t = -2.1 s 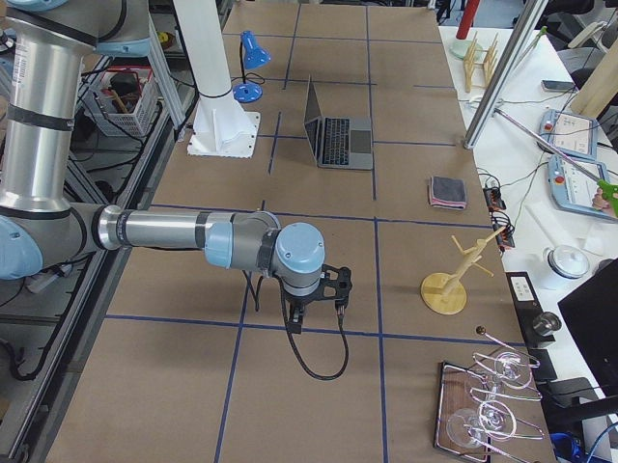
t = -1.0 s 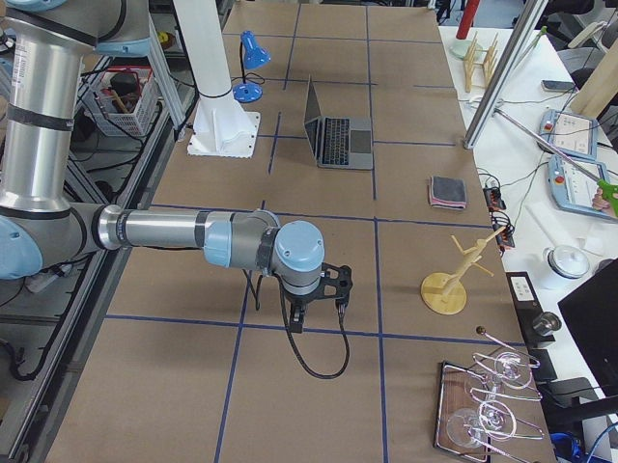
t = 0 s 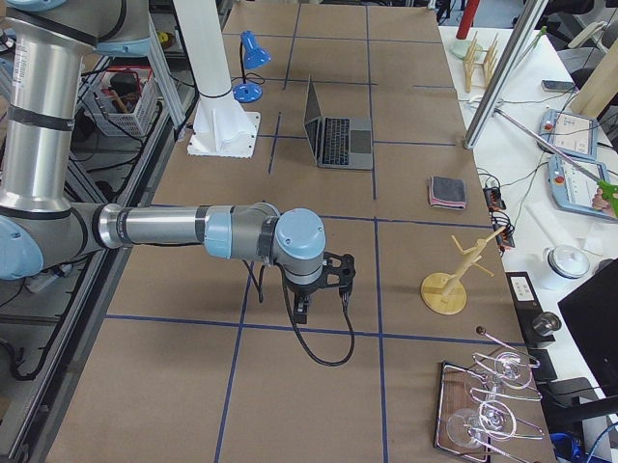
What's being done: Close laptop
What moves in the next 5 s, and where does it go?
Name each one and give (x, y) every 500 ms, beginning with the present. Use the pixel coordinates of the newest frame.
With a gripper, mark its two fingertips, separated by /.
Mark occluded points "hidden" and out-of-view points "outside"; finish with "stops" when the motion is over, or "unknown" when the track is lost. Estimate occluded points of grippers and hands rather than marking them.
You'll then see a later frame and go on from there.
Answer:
robot's left gripper: outside outside outside outside (322, 19)/(322, 20) (299, 42)/(299, 42) (288, 58)/(288, 58) (287, 76)/(287, 76) (286, 91)/(286, 91) (293, 96)/(293, 96) (309, 90)/(309, 90)
robot's right gripper: (307, 280)/(303, 314) (316, 262)/(315, 296) (323, 243)/(324, 276) (341, 202)/(341, 223) (317, 164)/(317, 164) (290, 129)/(290, 129) (272, 123)/(272, 123) (275, 124)/(275, 124) (280, 123)/(280, 123) (297, 123)/(297, 123) (315, 125)/(315, 125)

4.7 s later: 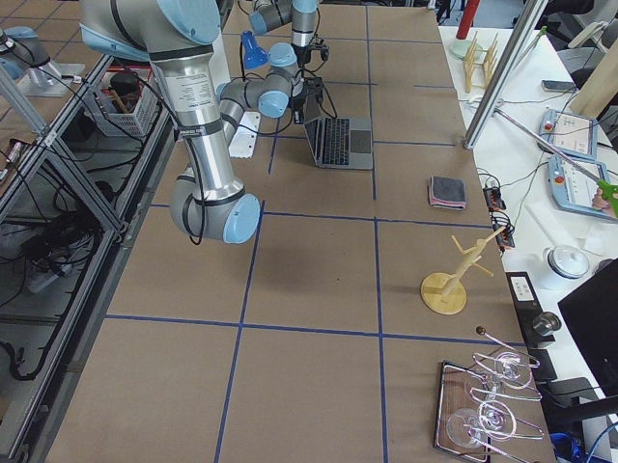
robot's left gripper: (300, 94)/(300, 94) (316, 89)/(316, 89) (334, 95)/(334, 95) (342, 100)/(342, 100) (352, 111)/(352, 111) (357, 120)/(357, 120) (357, 123)/(357, 123) (358, 121)/(358, 123) (365, 94)/(371, 102) (368, 55)/(373, 63) (363, 21)/(364, 30)
robot's right gripper: (306, 123)/(306, 123) (321, 125)/(321, 125) (331, 127)/(331, 127) (350, 135)/(350, 135) (355, 138)/(355, 138) (359, 139)/(359, 139) (361, 137)/(361, 137) (362, 133)/(362, 136) (360, 131)/(359, 149) (348, 160)/(350, 182) (339, 206)/(346, 231)

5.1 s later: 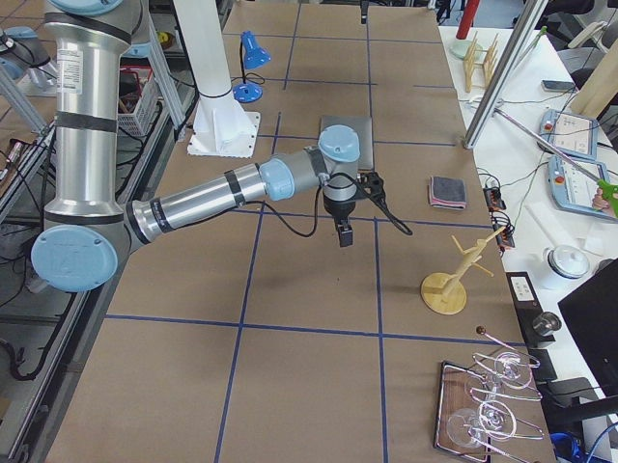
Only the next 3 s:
robot's left gripper: (362, 13)/(362, 22) outside/(345, 1) outside stops
robot's right gripper: (336, 218)/(343, 244) (319, 261)/(324, 292) (317, 270)/(321, 302) (316, 275)/(318, 308) (311, 289)/(311, 323) (308, 298)/(305, 332) (312, 297)/(308, 333)

